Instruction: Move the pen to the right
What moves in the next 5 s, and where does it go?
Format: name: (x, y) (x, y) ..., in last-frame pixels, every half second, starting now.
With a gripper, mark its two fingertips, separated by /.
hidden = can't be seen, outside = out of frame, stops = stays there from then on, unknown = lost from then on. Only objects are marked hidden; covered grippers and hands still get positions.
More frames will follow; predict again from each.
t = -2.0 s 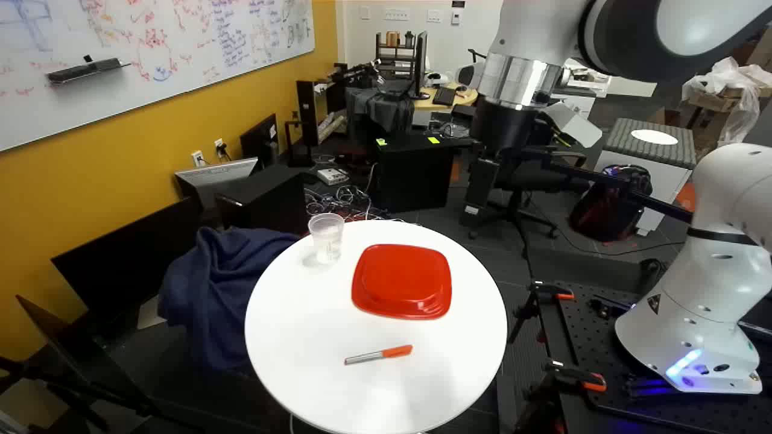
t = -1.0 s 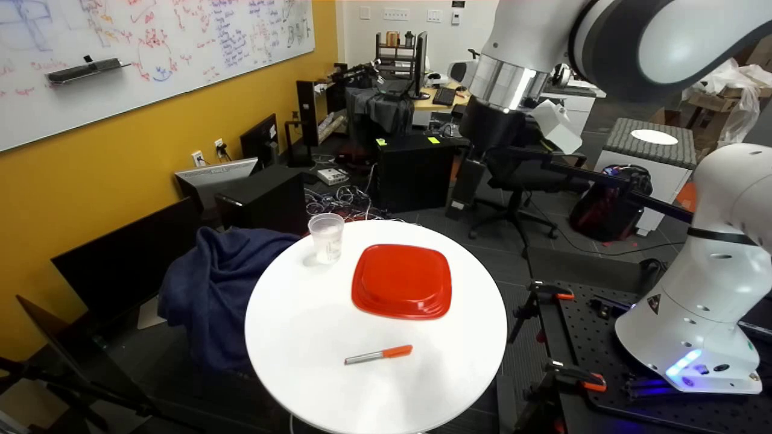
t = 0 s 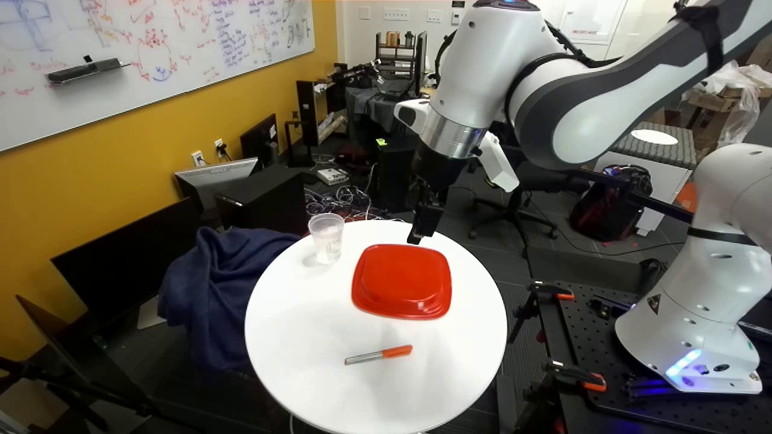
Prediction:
gripper: (408, 207)/(411, 240) (385, 237)/(395, 274) (371, 263)/(382, 300) (369, 266)/(380, 303) (369, 275)/(379, 312) (370, 293)/(376, 329) (368, 308)/(373, 344) (362, 319)/(368, 356) (365, 328)/(373, 366) (370, 332)/(379, 369) (370, 334)/(378, 370)

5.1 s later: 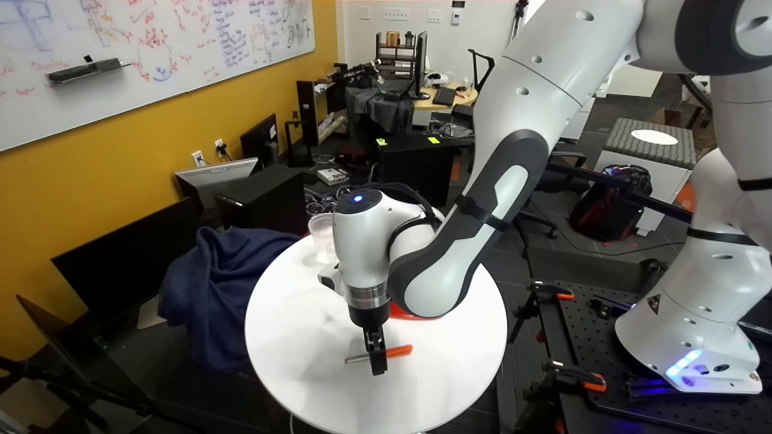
gray pen with orange cap: (379, 354) (379, 354) (379, 354) (379, 355) (378, 353) (379, 342) (382, 323) (386, 303) (392, 284) (399, 264) (403, 243)
gripper: (370, 336)/(378, 370) (370, 340)/(376, 369) (370, 344)/(375, 368) (371, 350)/(373, 360) (371, 352)/(372, 357) (368, 341)/(369, 346) (366, 318)/(366, 323) (374, 296)/(374, 301) (385, 279)/(384, 284) (393, 258)/(392, 262) (398, 238)/(397, 241)

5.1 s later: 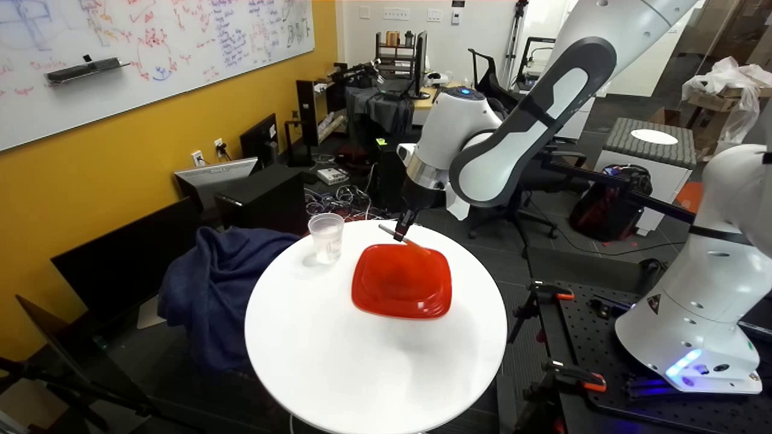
gray pen with orange cap: (404, 240) (409, 221) (409, 209) (408, 209) (408, 213) (409, 217) (404, 225) (403, 234) stops
gripper: (399, 235)/(398, 238) (405, 216)/(404, 219) (405, 202)/(404, 204) (402, 205)/(401, 207) (406, 209)/(405, 211) (406, 213)/(405, 216) (400, 222)/(399, 225) (399, 231)/(398, 234) (400, 229)/(399, 231) (403, 224)/(398, 231) (405, 218)/(394, 232)

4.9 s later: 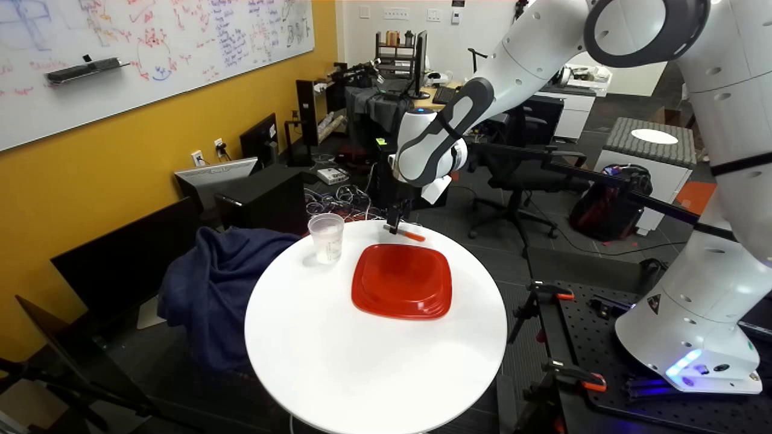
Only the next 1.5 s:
gripper: (405, 218)/(395, 232) (404, 218)/(393, 233) (408, 218)/(397, 233) (424, 211)/(414, 227)

